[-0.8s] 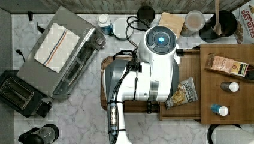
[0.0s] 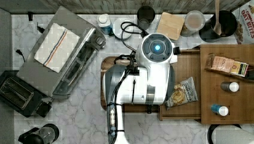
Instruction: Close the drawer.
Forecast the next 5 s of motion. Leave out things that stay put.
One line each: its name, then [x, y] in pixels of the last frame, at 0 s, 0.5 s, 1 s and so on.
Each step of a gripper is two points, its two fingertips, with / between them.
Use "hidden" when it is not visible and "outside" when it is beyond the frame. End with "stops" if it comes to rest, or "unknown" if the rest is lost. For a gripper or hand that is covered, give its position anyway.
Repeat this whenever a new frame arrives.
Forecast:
wooden drawer with black handle: [179, 84] [179, 84] [179, 84] [179, 84] [179, 84] [179, 84] [179, 84] [182, 84] [192, 84] [205, 84] [211, 84]
gray bag of potato chips: [180, 93] [180, 93] [180, 93] [180, 93] [180, 93] [180, 93] [180, 93] [183, 93] [192, 93] hidden hidden
robot gripper: [150, 63]/[151, 70] [141, 67]/[144, 74] [133, 72]/[137, 78] [132, 76]/[136, 81] [131, 80]/[135, 84] [130, 82]/[135, 86] [134, 82]/[139, 86] [144, 81]/[149, 85] [156, 80]/[160, 84] [169, 81]/[174, 84] [176, 81]/[180, 84]

